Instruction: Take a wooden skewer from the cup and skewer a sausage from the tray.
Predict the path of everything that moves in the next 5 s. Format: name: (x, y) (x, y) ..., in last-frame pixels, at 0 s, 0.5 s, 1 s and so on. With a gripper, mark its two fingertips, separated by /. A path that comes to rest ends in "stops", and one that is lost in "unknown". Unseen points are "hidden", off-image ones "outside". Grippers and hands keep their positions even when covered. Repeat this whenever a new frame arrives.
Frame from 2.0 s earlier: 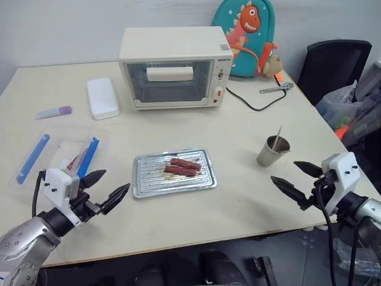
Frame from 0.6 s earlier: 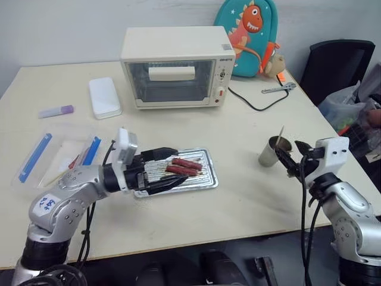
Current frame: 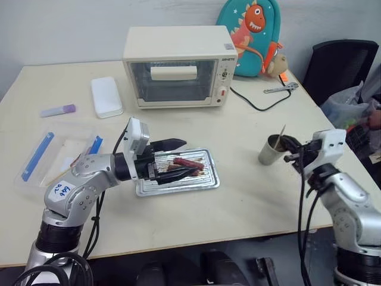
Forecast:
wooden skewer: (277, 142) (301, 100) (265, 106) (229, 111) (211, 114) (215, 113) (191, 106) (138, 137) (130, 150) (129, 144) (128, 143)
red sausage: (183, 171) (183, 170) (183, 170) (183, 169) (183, 169) (183, 169) (181, 169) (179, 170) (177, 170) stops
red sausage: (188, 164) (188, 163) (188, 163) (188, 162) (188, 162) (188, 162) (186, 162) (184, 163) (182, 163) stops
left gripper: (187, 142)/(198, 169) (187, 136)/(196, 163) (193, 128)/(200, 147) (199, 119)/(204, 131) (205, 113)/(208, 119) (211, 113)/(213, 117) (177, 113)/(179, 117) (122, 141)/(124, 146) (116, 153)/(118, 157) (115, 147)/(117, 151) (115, 146)/(118, 150)
right gripper: (282, 135)/(280, 138) (313, 71)/(314, 76) (278, 78)/(278, 82) (242, 84)/(242, 88) (224, 87)/(224, 90) (227, 83)/(226, 86) (224, 93)/(223, 105) (205, 135)/(196, 153) (180, 159)/(176, 179) (174, 162)/(169, 180) (172, 163)/(167, 182)

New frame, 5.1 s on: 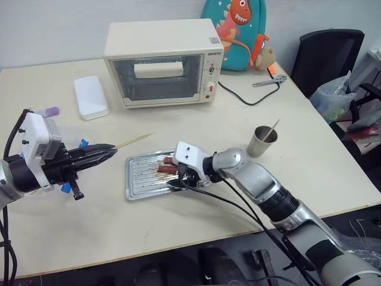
wooden skewer: (128, 143) (128, 143) (132, 140) (133, 141) (143, 149) (163, 160) (169, 163) (170, 162) (171, 162) (170, 162) (174, 162)
red sausage: (174, 170) (174, 170) (173, 170) (176, 169) (200, 164) (218, 161) (217, 162) stops
red sausage: (179, 163) (180, 156) (179, 155) (178, 155) (178, 155) (178, 155) (180, 155) (183, 154) stops
left gripper: (115, 145)/(118, 150) (117, 145)/(120, 150) (118, 143)/(121, 147) (119, 143)/(122, 147) (128, 151)/(130, 155) (148, 160)/(148, 164) (154, 163)/(155, 167) (155, 161)/(156, 166) (155, 160)/(156, 165) (155, 161)/(155, 166) (158, 161)/(159, 166)
right gripper: (171, 163)/(167, 182) (171, 165)/(168, 179) (170, 166)/(168, 176) (174, 165)/(171, 173) (196, 160)/(195, 167) (213, 157)/(213, 165) (213, 157)/(213, 167) (214, 159)/(213, 169) (214, 159)/(213, 169) (213, 158)/(213, 168) (211, 159)/(211, 169)

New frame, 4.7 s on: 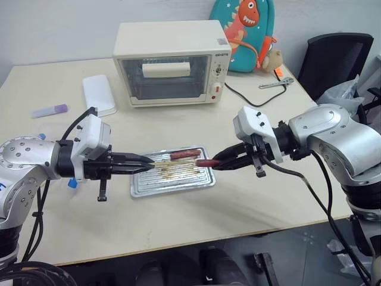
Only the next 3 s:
wooden skewer: (170, 163) (176, 162) (182, 162) (178, 163) (109, 153) (67, 161) (49, 174)
red sausage: (216, 163) (214, 163) (211, 163) (204, 162) (128, 139) (79, 141) (58, 154)
left gripper: (154, 161)/(155, 166) (161, 161)/(161, 166) (167, 160)/(167, 165) (162, 162)/(163, 167) (96, 158)/(100, 161) (48, 156)/(57, 159) (23, 159)/(42, 162)
right gripper: (212, 159)/(212, 169) (210, 159)/(210, 169) (208, 159)/(207, 169) (205, 149)/(207, 169) (212, 124)/(213, 150) (211, 114)/(211, 144) (207, 113)/(207, 145)

